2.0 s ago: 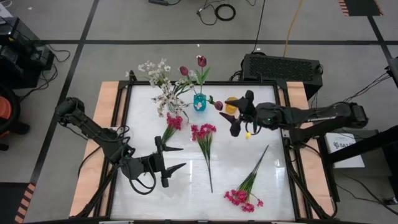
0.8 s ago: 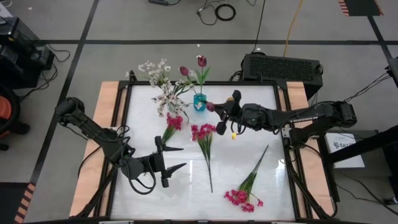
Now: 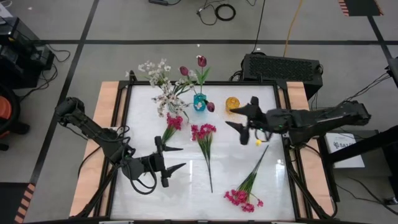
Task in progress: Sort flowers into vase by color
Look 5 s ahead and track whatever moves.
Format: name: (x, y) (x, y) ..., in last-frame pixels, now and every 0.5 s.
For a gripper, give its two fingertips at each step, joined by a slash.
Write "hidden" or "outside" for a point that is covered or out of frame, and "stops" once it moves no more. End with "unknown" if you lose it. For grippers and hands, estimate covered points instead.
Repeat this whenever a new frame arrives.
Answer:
pink flower bunch: (167, 135) (167, 135) (167, 135) (167, 135) (167, 135) (166, 135) (165, 140) (171, 160) (185, 167) (201, 157) (208, 153)
robot's left gripper: (183, 149)/(186, 163) (167, 146)/(172, 157) (157, 140)/(164, 148) (156, 140)/(163, 147) (157, 141)/(163, 148) (157, 142)/(161, 146) (158, 147)/(158, 147) (159, 164)/(159, 164) (171, 169)/(171, 169) (192, 162)/(192, 163) (203, 160)/(203, 161)
robot's right gripper: (225, 121)/(229, 110) (234, 144)/(235, 134) (235, 141)/(236, 133) (234, 142)/(236, 133) (234, 142)/(236, 133) (234, 142)/(235, 133) (234, 142)/(235, 133) (234, 142)/(235, 133) (221, 152)/(222, 142) (212, 157)/(212, 145) (209, 159)/(209, 146)

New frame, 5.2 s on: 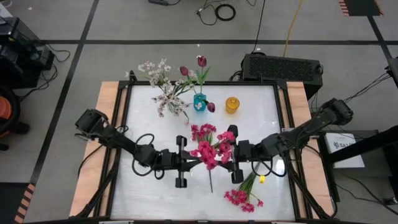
pink flower bunch: (208, 153) (211, 150) (209, 149) (203, 151) (199, 155) (197, 156) (194, 156) (186, 155) (188, 153) (199, 139) (222, 100)
robot's left gripper: (203, 160)/(203, 161) (206, 156)/(206, 157) (205, 153)/(206, 162) (200, 146)/(202, 164) (202, 154)/(204, 171) (211, 155)/(212, 170) (211, 161)/(211, 162) (213, 155)/(213, 156) (215, 152)/(215, 153) (207, 146)/(210, 157) (199, 150)/(203, 166)
robot's right gripper: (209, 160)/(208, 148) (205, 160)/(204, 150) (206, 155)/(206, 155) (206, 159)/(206, 158) (204, 162)/(204, 161) (201, 161)/(201, 160) (201, 161)/(201, 157) (204, 158)/(205, 146) (202, 151)/(202, 145) (206, 147)/(206, 147) (232, 101)/(232, 101)

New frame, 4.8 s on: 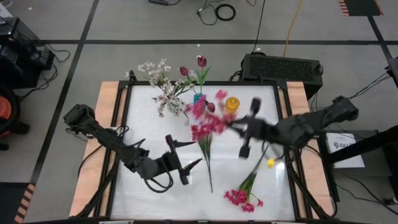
pink flower bunch: (213, 118) (231, 80) (227, 74) (222, 72) (222, 72) (221, 73) (219, 74) (217, 75) (216, 77) (215, 79) (215, 81)
robot's left gripper: (196, 142)/(203, 158) (205, 156)/(205, 169) (204, 158)/(204, 164) stops
robot's right gripper: (221, 124)/(221, 124) (232, 87)/(232, 87) (228, 78)/(228, 78) (222, 76)/(222, 76) (222, 77)/(222, 77) (223, 76)/(223, 75) (219, 79)/(219, 79) (219, 81)/(219, 81) (219, 84)/(220, 83) (220, 84)/(222, 80) (219, 87)/(220, 85)

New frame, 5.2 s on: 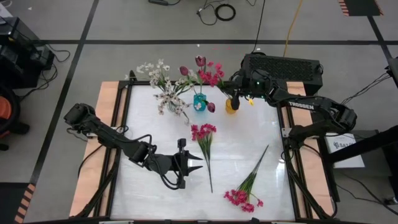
pink flower bunch: (205, 148) (205, 148) (205, 148) (205, 148) (205, 148) (205, 148) (205, 148) (205, 148) (205, 147) (208, 142) (211, 138)
robot's left gripper: (202, 159)/(202, 166) (202, 159)/(202, 166) (202, 159)/(202, 166) (202, 159)/(201, 166) (189, 166)/(189, 172) (179, 171)/(180, 177) (178, 171)/(180, 177) (183, 167)/(185, 172) (183, 167)/(186, 172) (183, 169)/(185, 174) (175, 184)/(176, 191)
robot's right gripper: (220, 88)/(220, 86) (220, 93)/(221, 90) (223, 97)/(225, 87) (236, 92)/(240, 82) (239, 117)/(241, 108) (225, 144)/(229, 135) (211, 154)/(216, 147) (205, 155)/(210, 149) (204, 154)/(208, 150) (206, 154)/(206, 153) (210, 156)/(210, 156)

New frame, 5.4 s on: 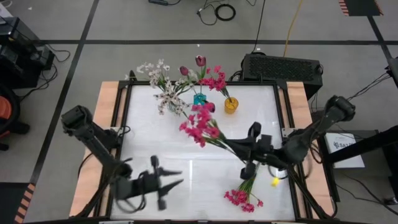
pink flower bunch: (213, 135) (201, 147) (197, 153) (193, 156) (196, 155) (199, 155) (201, 155) (206, 158) (206, 156) (207, 153) (228, 133)
robot's left gripper: (181, 175)/(182, 183) (200, 161)/(201, 176) (208, 160)/(209, 177) (211, 168)/(210, 177) (210, 166)/(210, 167) (204, 168)/(204, 168) (192, 168)/(192, 169) (191, 169)/(191, 169) (192, 166)/(192, 166) (192, 165)/(192, 166) (189, 157)/(191, 167)
robot's right gripper: (226, 141)/(226, 141) (216, 150)/(216, 150) (207, 154)/(207, 154) (204, 157)/(204, 157) (204, 157)/(204, 157) (202, 160)/(202, 157) (204, 164)/(205, 151) (198, 165)/(198, 151) (193, 166)/(192, 152) (192, 159)/(192, 155) (198, 146)/(198, 146)

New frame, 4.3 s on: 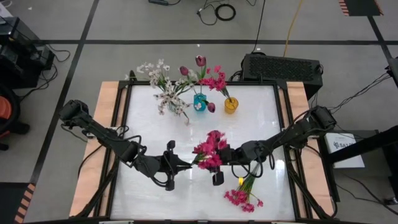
pink flower bunch: (206, 154) (218, 143) (243, 118) (265, 79) (256, 70) (250, 68) (248, 68) (246, 68) (241, 69) (240, 71) (239, 74)
robot's left gripper: (192, 166)/(192, 166) (192, 161)/(192, 165) (181, 152)/(184, 167) stops
robot's right gripper: (192, 161)/(192, 152) (193, 154)/(193, 153) (220, 126)/(220, 126) (251, 84)/(251, 84) (245, 74)/(245, 74) (242, 74)/(242, 74) (241, 76)/(241, 76) (239, 73)/(240, 73) (234, 76)/(234, 76) (231, 80)/(232, 79) (231, 84)/(232, 83)

